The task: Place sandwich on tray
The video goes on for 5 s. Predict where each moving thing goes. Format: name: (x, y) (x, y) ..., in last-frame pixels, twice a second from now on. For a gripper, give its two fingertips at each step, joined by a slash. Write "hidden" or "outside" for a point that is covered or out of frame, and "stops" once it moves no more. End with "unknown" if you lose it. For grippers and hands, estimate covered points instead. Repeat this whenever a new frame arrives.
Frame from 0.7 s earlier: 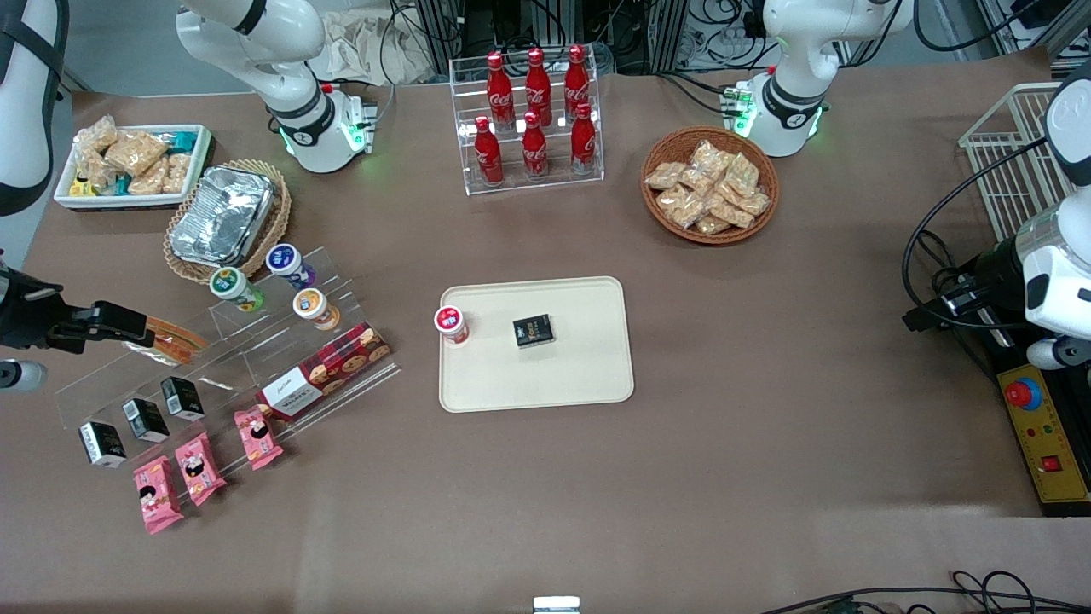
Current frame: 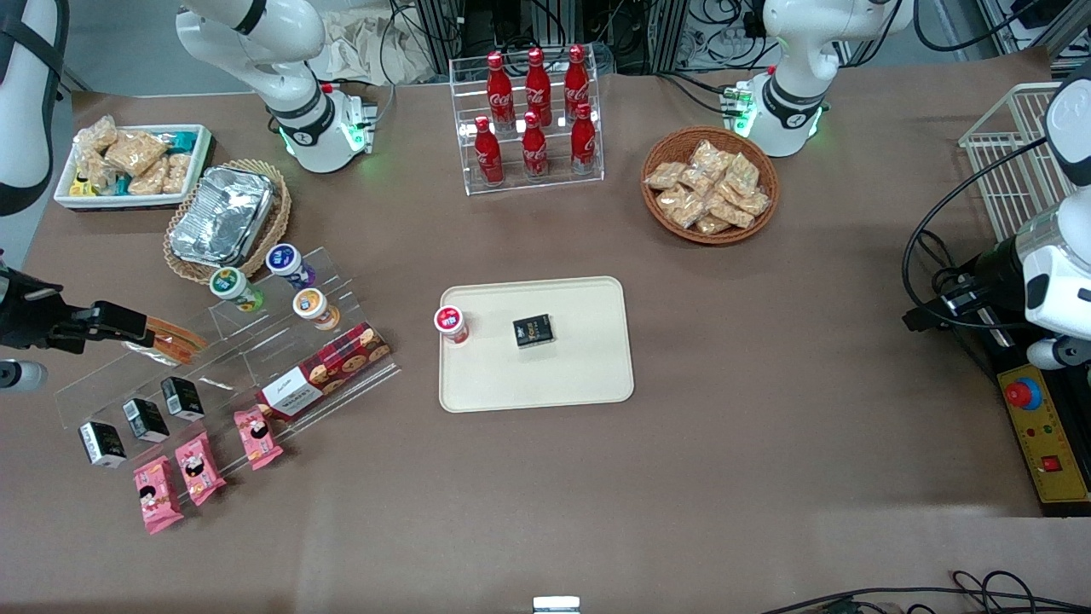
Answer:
gripper: (87, 346)/(151, 340) (90, 343)/(153, 338) (93, 326)/(156, 321) (94, 315)/(154, 312) (79, 314)/(138, 306) (84, 301)/(129, 321) (121, 298)/(141, 339) (118, 305)/(108, 356) (141, 307)/(127, 355) (154, 305)/(139, 351) (158, 325)/(151, 348)

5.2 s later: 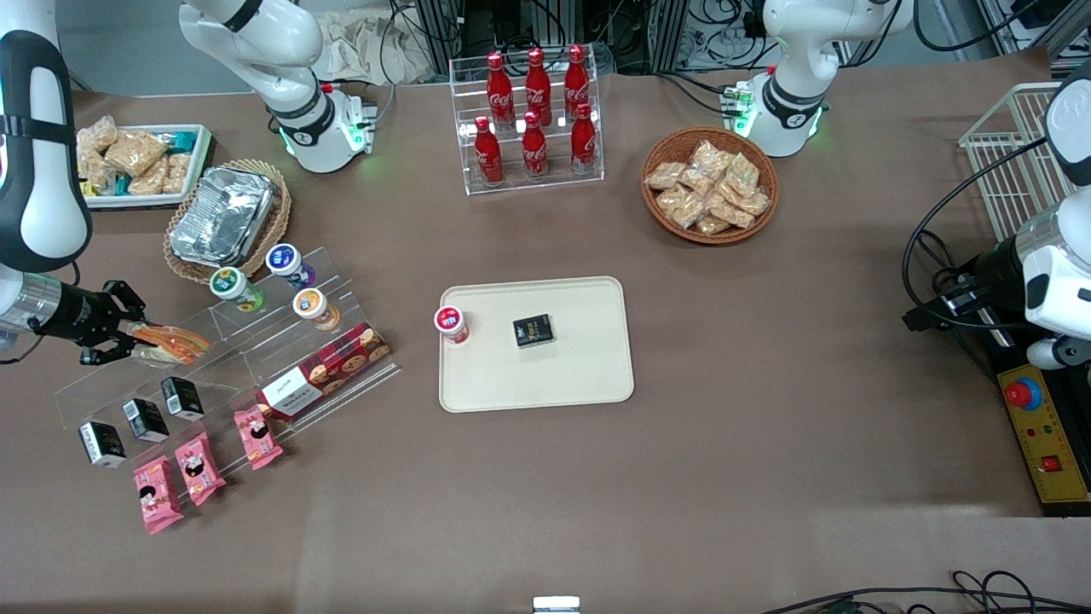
wrapped triangular sandwich: (167, 345) (146, 355) (128, 365) (183, 364) (266, 353) (388, 342) (474, 358) (521, 374) (533, 380) stops
gripper: (157, 331)/(152, 346) (141, 340)/(141, 350) (120, 343)/(124, 349) (150, 341)/(157, 343) (247, 324)/(257, 319) (359, 299)/(368, 292) (471, 337)/(479, 328) (489, 360)/(497, 348) (503, 372)/(512, 357) (499, 375)/(525, 343) (474, 374)/(514, 339)

